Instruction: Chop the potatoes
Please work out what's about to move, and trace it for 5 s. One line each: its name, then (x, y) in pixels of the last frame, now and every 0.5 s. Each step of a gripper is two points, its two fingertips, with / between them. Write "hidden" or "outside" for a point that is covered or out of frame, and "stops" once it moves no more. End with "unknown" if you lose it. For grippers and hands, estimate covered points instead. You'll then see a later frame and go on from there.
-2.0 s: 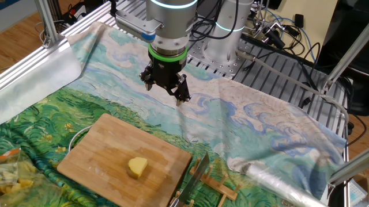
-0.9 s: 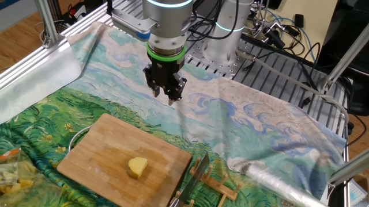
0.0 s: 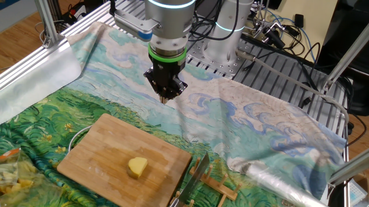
gripper: (165, 100)/(165, 100) (169, 105)/(169, 105) (171, 125)/(171, 125) (176, 142)/(176, 142) (178, 146)/(178, 146) (179, 145)/(179, 145) (180, 145)/(180, 145) (180, 146)/(180, 146) (180, 144)/(180, 144) (184, 150)/(178, 145) (193, 168)/(183, 159)

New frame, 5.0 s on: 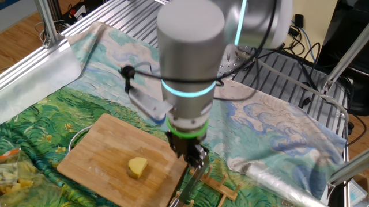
gripper: (193, 168)/(183, 159) (196, 177)/(186, 167) (197, 185)/(186, 176) (196, 192)/(186, 183) (196, 194)/(185, 186) (196, 195)/(185, 186) (193, 194)/(188, 189) (192, 192)/(191, 191) (193, 192)/(192, 192) (194, 191)/(194, 191) (195, 179)/(194, 178)

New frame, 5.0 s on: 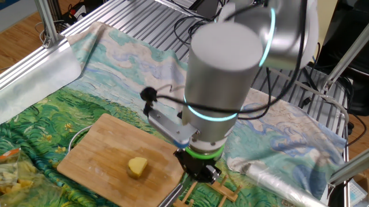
steel kitchen knife: (187, 181) (180, 177) (171, 173) (149, 171) (137, 170) (134, 171) (131, 172) (135, 175) (137, 177) (138, 178) (139, 179)
gripper: (195, 179)/(194, 178) (191, 170)/(191, 169) (179, 164)/(178, 164) (159, 162)/(159, 161) (147, 160)/(147, 160) (142, 164)/(142, 164) (140, 166)/(140, 166) (144, 170)/(144, 170) (145, 177)/(144, 177) stops

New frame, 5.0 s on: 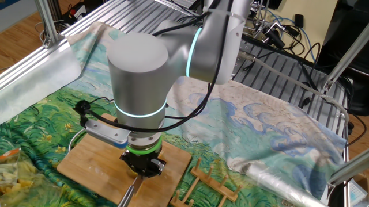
steel kitchen knife: (139, 179) (135, 174) (123, 170) (113, 170) (110, 171) (110, 172) (109, 172) (108, 170) (110, 169) stops
gripper: (145, 176)/(145, 176) (144, 168)/(144, 168) (133, 163)/(133, 163) (122, 164)/(122, 164) (119, 168)/(119, 168) (119, 169)/(119, 169) (119, 168)/(118, 167) (118, 166)/(118, 165) (121, 165)/(120, 165) stops

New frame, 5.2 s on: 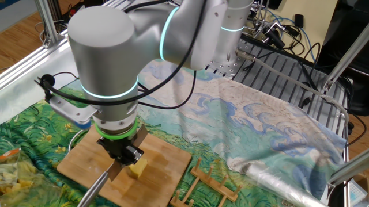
steel kitchen knife: (113, 170) (120, 171) (123, 171) (127, 171) (129, 171) (130, 170) (131, 173) (132, 174) stops
gripper: (125, 165)/(125, 164) (133, 166)/(133, 166) (136, 165)/(136, 165) (138, 165)/(138, 165) (140, 164)/(140, 164) (140, 164)/(140, 164) (142, 170)/(142, 169) stops

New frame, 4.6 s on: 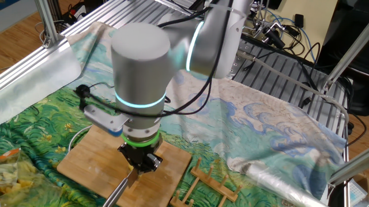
gripper: (141, 172)/(141, 172) (143, 171)/(142, 170) (143, 166)/(143, 166) (144, 169)/(144, 168) (146, 173)/(145, 173) (146, 174)/(145, 174) (145, 167)/(144, 166) (144, 161)/(144, 161) (142, 162)/(142, 162) (145, 167)/(145, 166) (145, 166)/(145, 166)

